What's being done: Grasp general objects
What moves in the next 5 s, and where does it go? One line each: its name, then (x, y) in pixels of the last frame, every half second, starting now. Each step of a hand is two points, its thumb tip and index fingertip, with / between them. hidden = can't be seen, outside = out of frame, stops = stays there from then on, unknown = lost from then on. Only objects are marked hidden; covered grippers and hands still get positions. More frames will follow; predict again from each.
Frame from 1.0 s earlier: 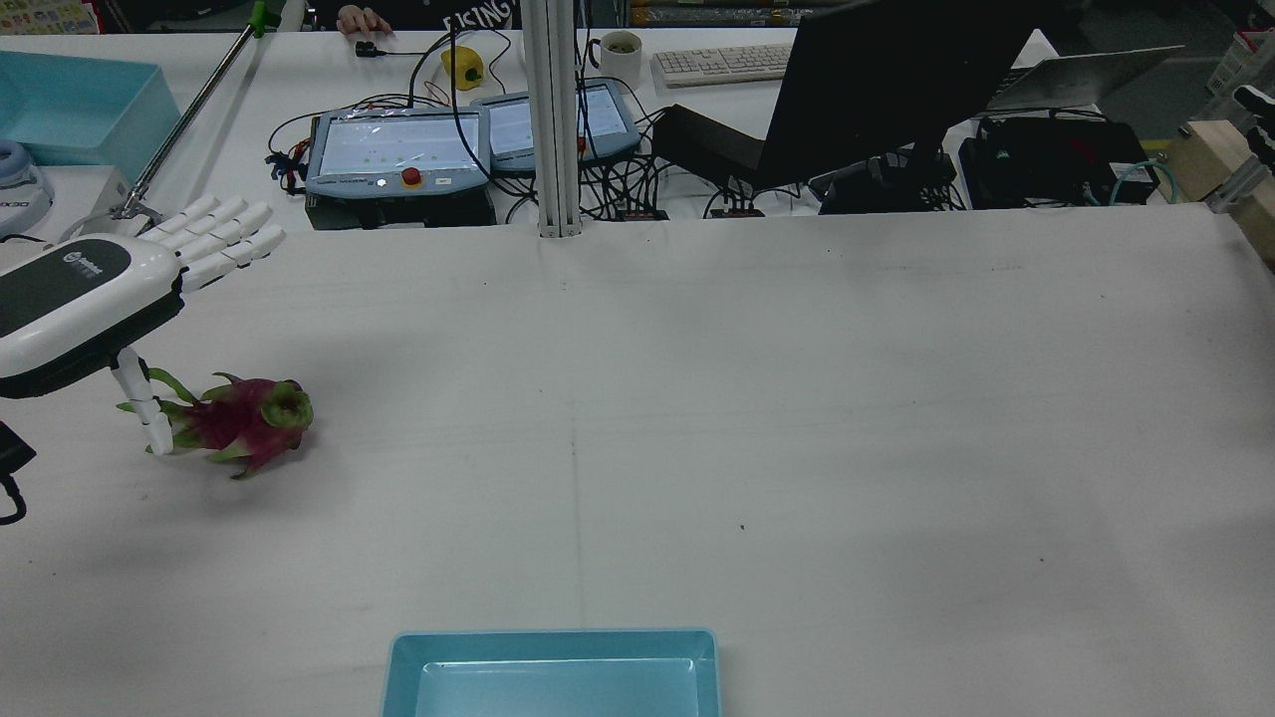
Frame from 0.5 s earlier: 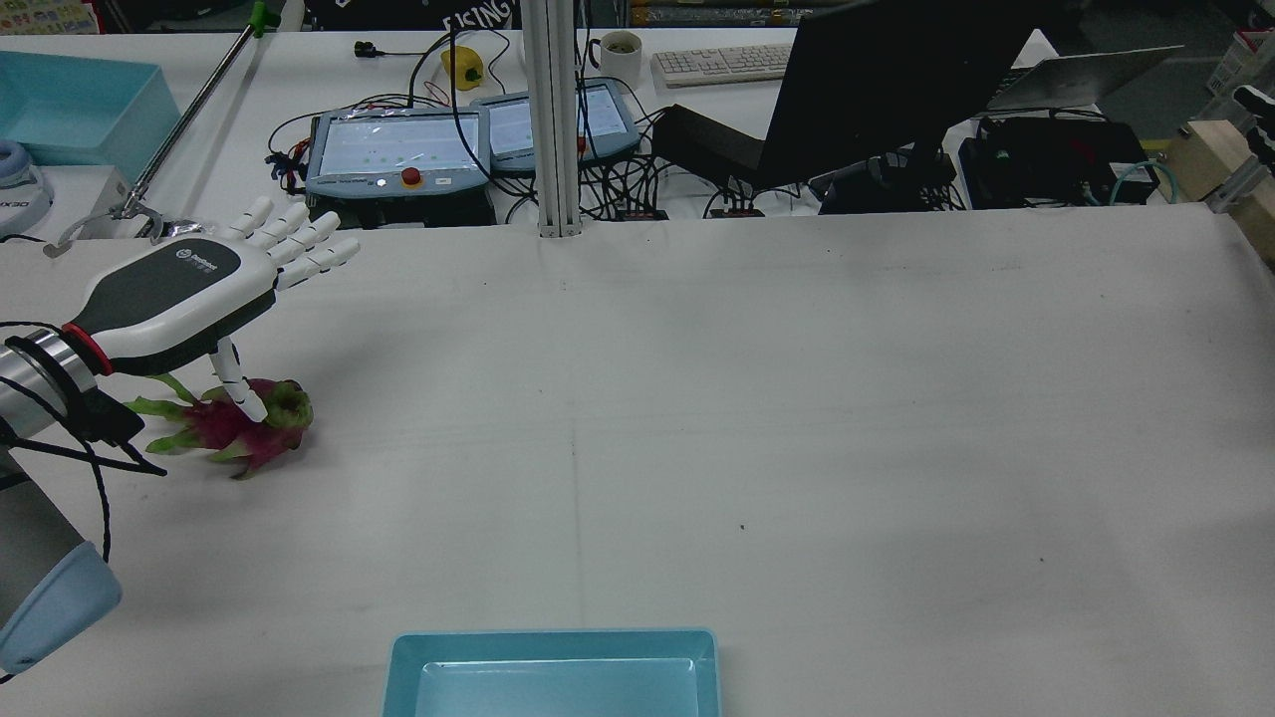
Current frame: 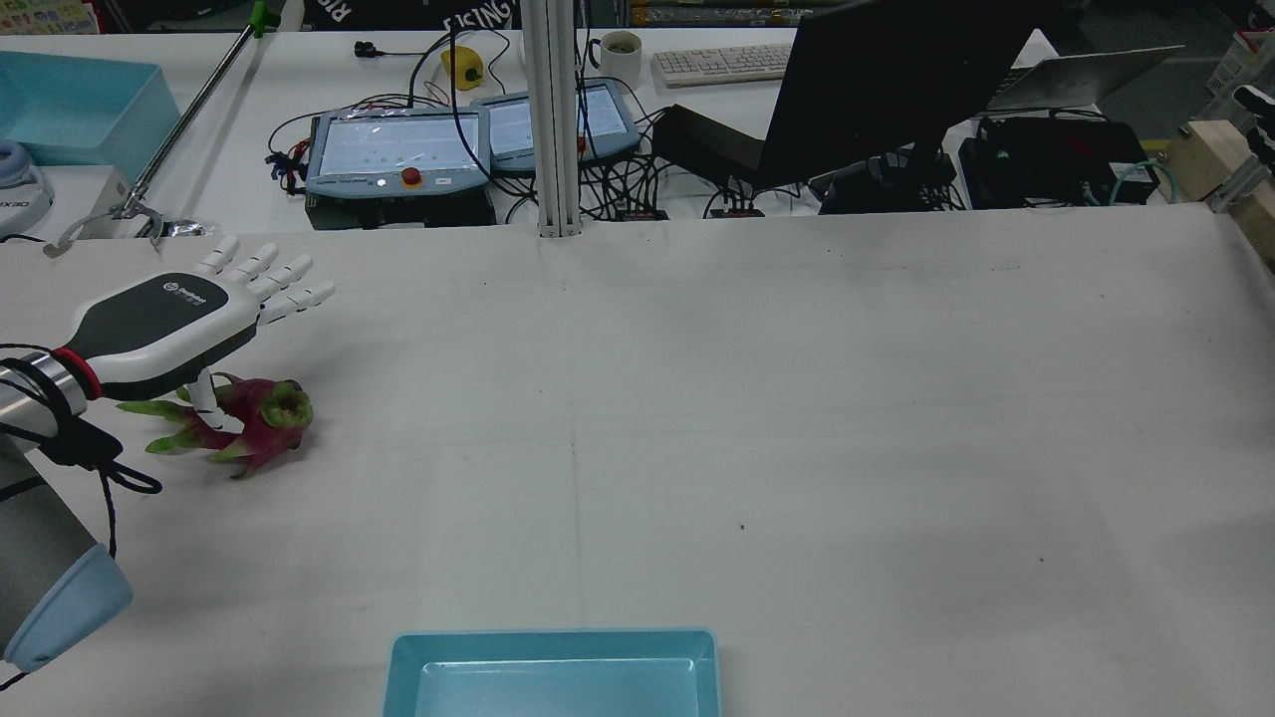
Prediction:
dragon fruit: (239, 420) (239, 420) (239, 420) (239, 420) (236, 421) (230, 420) (282, 425) (405, 527) (528, 630) (592, 687) (603, 707)
white five-fingered robot hand: (239, 428)/(333, 287) (225, 476)/(345, 341) (238, 481)/(350, 344) (250, 486)/(355, 347) (261, 487)/(329, 375) (279, 475)/(297, 397) (330, 461)/(348, 402) (437, 568)/(474, 528) (543, 674)/(601, 654) (580, 715)/(701, 697) (566, 715)/(784, 651)

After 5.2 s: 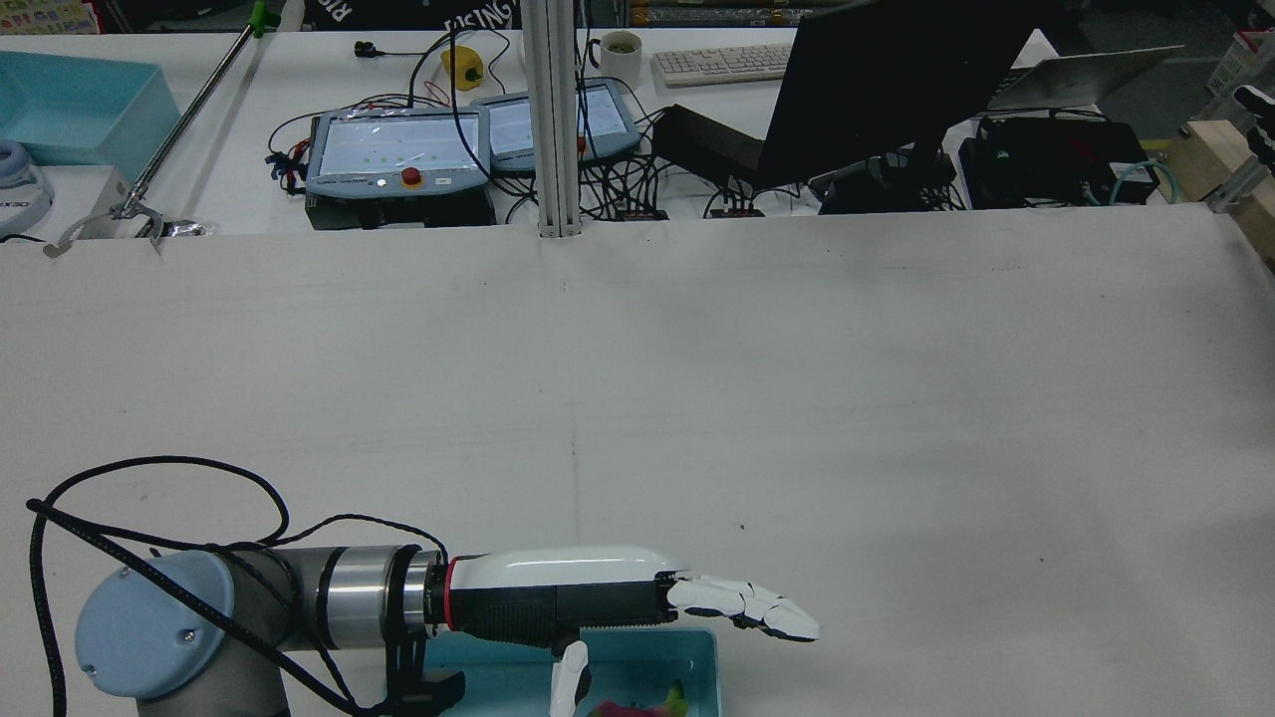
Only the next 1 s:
dragon fruit: (608, 715) (543, 707) (478, 699)
white five-fingered robot hand: (560, 715)/(817, 633) (480, 488)/(598, 425) (400, 259)/(379, 217)

